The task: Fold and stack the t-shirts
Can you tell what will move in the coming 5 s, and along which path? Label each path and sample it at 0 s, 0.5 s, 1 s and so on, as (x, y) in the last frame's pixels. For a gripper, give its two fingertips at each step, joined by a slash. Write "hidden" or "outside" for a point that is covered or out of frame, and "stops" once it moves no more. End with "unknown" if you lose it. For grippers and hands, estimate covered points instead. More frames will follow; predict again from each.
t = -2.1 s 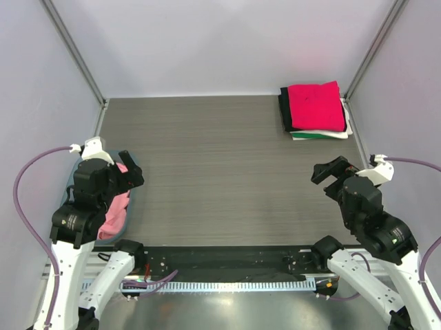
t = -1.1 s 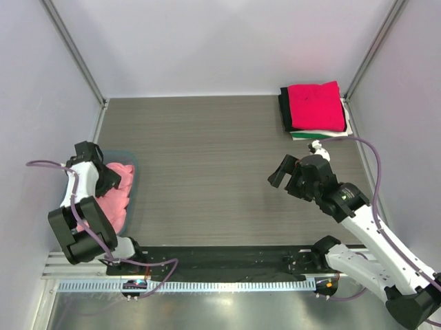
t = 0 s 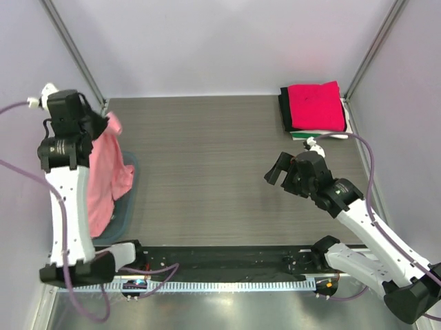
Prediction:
pink t-shirt: (105, 175) (173, 154) (200, 177) (200, 177) (200, 176) (207, 175) (230, 173) (239, 176) (241, 177) (236, 173) (224, 159)
robot's left gripper: (103, 119)/(103, 119) (225, 145)/(236, 143) (184, 165)/(205, 160) (149, 186)/(167, 180) (144, 195)/(162, 189) (143, 194)/(160, 188) (146, 194)/(164, 188) (182, 207)/(202, 204) (195, 196)/(213, 190) (196, 168)/(196, 168) (235, 80)/(235, 80)
robot's right gripper: (266, 176)/(287, 185) (288, 161)/(309, 172) (270, 178)/(291, 187) (242, 208)/(261, 211) (242, 201)/(253, 201) (234, 162)/(234, 162) (271, 126)/(271, 126) (270, 151)/(270, 151) (273, 153)/(273, 153) (272, 158)/(272, 158) (289, 168)/(289, 168)

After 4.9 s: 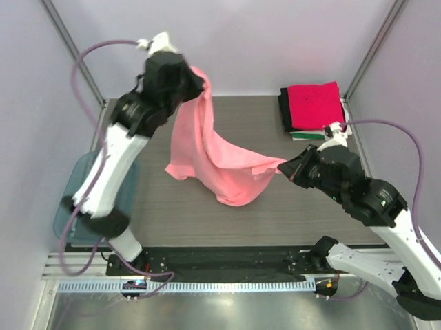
pink t-shirt: (215, 153) (259, 187) (259, 189) (262, 190) (262, 190) (262, 190) (262, 190) (245, 190) (234, 193) (231, 204) (231, 204)
robot's left gripper: (205, 82)/(205, 82) (241, 167)/(253, 167) (192, 175)/(208, 174) (171, 177)/(185, 173) (179, 183)/(191, 179) (180, 181)/(191, 178) (188, 175)/(188, 175) (165, 171)/(165, 171) (158, 189)/(158, 189) (150, 185)/(150, 185) (150, 185)/(150, 185)
robot's right gripper: (280, 165)/(280, 165) (290, 181)/(290, 181) (281, 176)/(281, 176) (292, 197)/(306, 208) (274, 170)/(293, 177) (276, 175)/(294, 181) (274, 178)/(291, 184) (276, 175)/(292, 180) (252, 184)/(263, 186) (244, 189)/(257, 190) (244, 157)/(254, 157)

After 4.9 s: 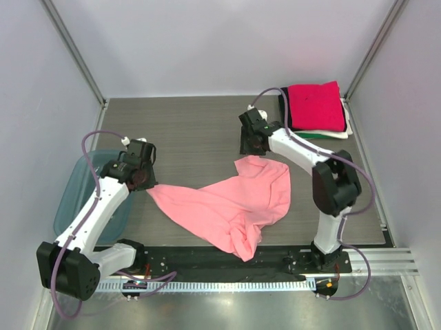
pink t-shirt: (231, 204) (231, 204) (231, 204) (231, 204) (231, 204) (231, 204) (231, 204) (225, 193) (219, 181) (217, 168) (229, 165)
robot's left gripper: (150, 185)/(150, 185) (150, 185)/(150, 185) (150, 185)/(150, 185) (151, 185)/(151, 185) (151, 185)/(151, 185) (151, 186)/(151, 186) (151, 186)/(151, 186) (151, 186)/(151, 186) (150, 177)/(150, 177) (132, 128)/(132, 128) (82, 124)/(82, 124)
robot's right gripper: (244, 153)/(254, 154) (241, 154)/(250, 153) (245, 158)/(250, 157) (247, 157)/(251, 157) (247, 157)/(252, 157) (246, 156)/(250, 155) (247, 155)/(249, 155) (248, 158)/(248, 158) (262, 126)/(262, 126) (293, 103)/(293, 103) (365, 105)/(365, 105)

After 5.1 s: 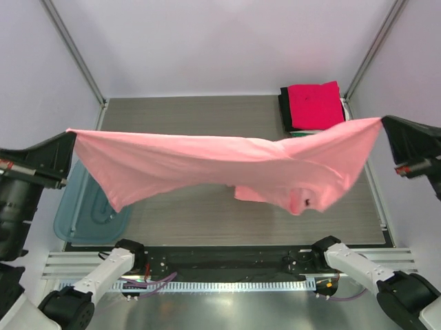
pink t-shirt: (231, 165) (224, 198) (230, 198) (229, 197) (225, 184) (221, 169) (220, 165) stops
robot's left gripper: (76, 127)/(76, 127) (116, 112)/(116, 112) (143, 130)/(151, 125) (155, 149)/(165, 144) (166, 166)/(175, 162) (155, 149)/(161, 145) (146, 135)/(156, 129) (159, 188)/(170, 182) (142, 211)/(151, 202) (138, 215)/(144, 207) (143, 221)/(150, 213)
robot's right gripper: (379, 109)/(379, 109) (326, 74)/(326, 74) (268, 95)/(283, 95) (262, 131)/(279, 133) (261, 165)/(277, 167) (247, 134)/(261, 136) (240, 128)/(255, 130) (266, 163)/(283, 168) (279, 209)/(295, 218) (278, 211)/(293, 220) (275, 211)/(290, 220)

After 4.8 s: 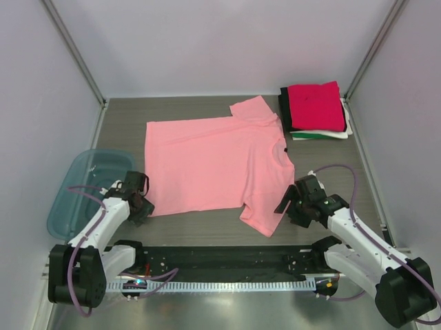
pink t-shirt: (220, 165) (220, 165) (220, 165) (220, 165) (220, 165) (220, 162) (220, 156) (220, 146) stops
robot's left gripper: (143, 221)/(150, 214) (143, 217)/(149, 209) (147, 209)/(147, 209) (147, 209)/(147, 209) (148, 210)/(148, 210) (145, 198)/(145, 198) (142, 179)/(142, 179) (142, 166)/(142, 166) (143, 155)/(145, 154) (137, 167)/(148, 155) (145, 190)/(155, 180)
robot's right gripper: (275, 211)/(290, 220) (274, 212)/(289, 221) (265, 219)/(281, 227) (265, 228)/(270, 230) (273, 229)/(273, 229) (287, 210)/(287, 210) (283, 173)/(283, 173) (274, 135)/(274, 135) (270, 117)/(278, 119) (281, 144)/(295, 148) (284, 163)/(296, 168)

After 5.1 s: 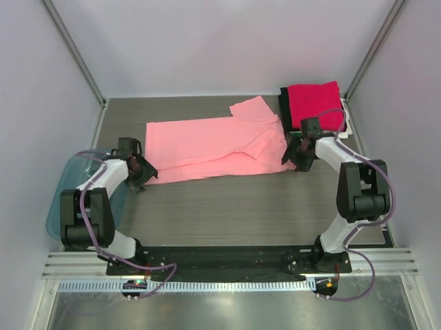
pink t-shirt: (220, 144) (220, 144) (220, 145) (224, 149) (228, 170) (229, 174) stops
robot's left gripper: (146, 189)/(156, 178) (146, 184)/(152, 177) (148, 170)/(148, 170) (144, 184)/(144, 184) (143, 202)/(146, 199) (131, 192)/(143, 178) (131, 192)/(146, 181) (133, 190)/(148, 179) (134, 190)/(148, 180) (135, 181)/(148, 171) (145, 143)/(154, 136)
robot's right gripper: (283, 163)/(295, 169) (288, 166)/(292, 168) (290, 158)/(290, 158) (302, 173)/(302, 173) (298, 196)/(305, 201) (295, 164)/(312, 174) (262, 110)/(279, 113) (254, 113)/(270, 113) (255, 115)/(259, 115) (257, 118)/(257, 118) (260, 121)/(260, 121)

